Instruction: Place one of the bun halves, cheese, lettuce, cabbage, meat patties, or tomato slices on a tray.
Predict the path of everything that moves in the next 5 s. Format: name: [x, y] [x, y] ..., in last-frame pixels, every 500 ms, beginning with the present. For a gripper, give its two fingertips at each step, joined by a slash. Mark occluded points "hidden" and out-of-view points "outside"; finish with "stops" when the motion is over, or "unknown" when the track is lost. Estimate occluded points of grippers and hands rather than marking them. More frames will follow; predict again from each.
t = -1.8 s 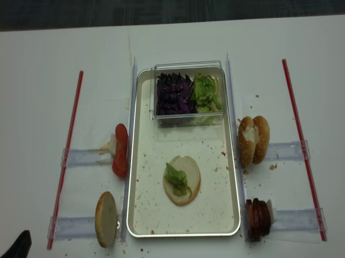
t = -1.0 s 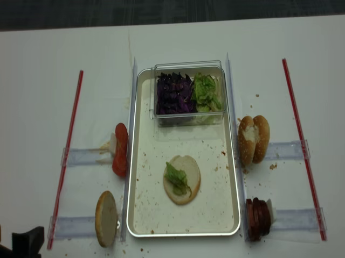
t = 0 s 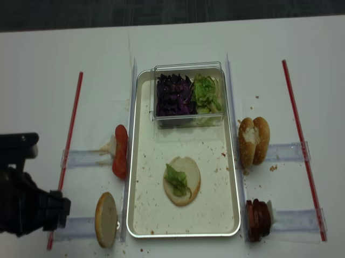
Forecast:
red tomato slice: [121, 148] [121, 148] [121, 148] [121, 148] [121, 148] [121, 148] [121, 148] [121, 148] [122, 149] [122, 137] [148, 139]
black robot gripper: [20, 234]/[63, 226] [36, 197]/[75, 193] [52, 159]/[87, 159] [80, 146]/[109, 149] [110, 150]/[134, 153] [112, 151]/[136, 155] [115, 153]/[139, 157] [115, 155]/[137, 159] [119, 154]/[125, 155] [119, 141]/[125, 142] [146, 145]/[152, 145]

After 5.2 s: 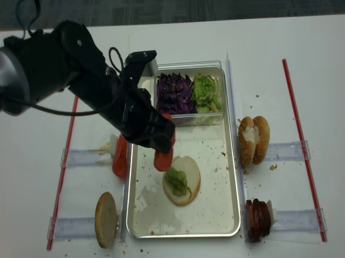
red tomato slice: [164, 142] [188, 140] [185, 164] [184, 166] [182, 169] [188, 177] [189, 178] [186, 177] stops
black robot gripper: [163, 150]/[169, 150] [188, 150]/[193, 147] [186, 170]/[191, 169] [185, 171]/[191, 170] [175, 170]/[194, 172] [180, 178]/[202, 181] [180, 180]/[204, 182] [176, 177]/[202, 180] [174, 174]/[198, 175] [171, 167]/[191, 165] [171, 152]/[188, 148]

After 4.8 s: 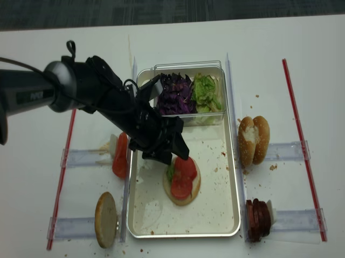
black robot gripper: [170, 164]/[187, 159] [172, 139]/[190, 136] [159, 133]/[175, 135] [131, 142]/[143, 147] [95, 140]/[111, 144] [64, 132]/[91, 136] [43, 137]/[78, 138] [25, 165]/[67, 163] [14, 229]/[61, 227] [6, 248]/[53, 243] [9, 233]/[43, 225]

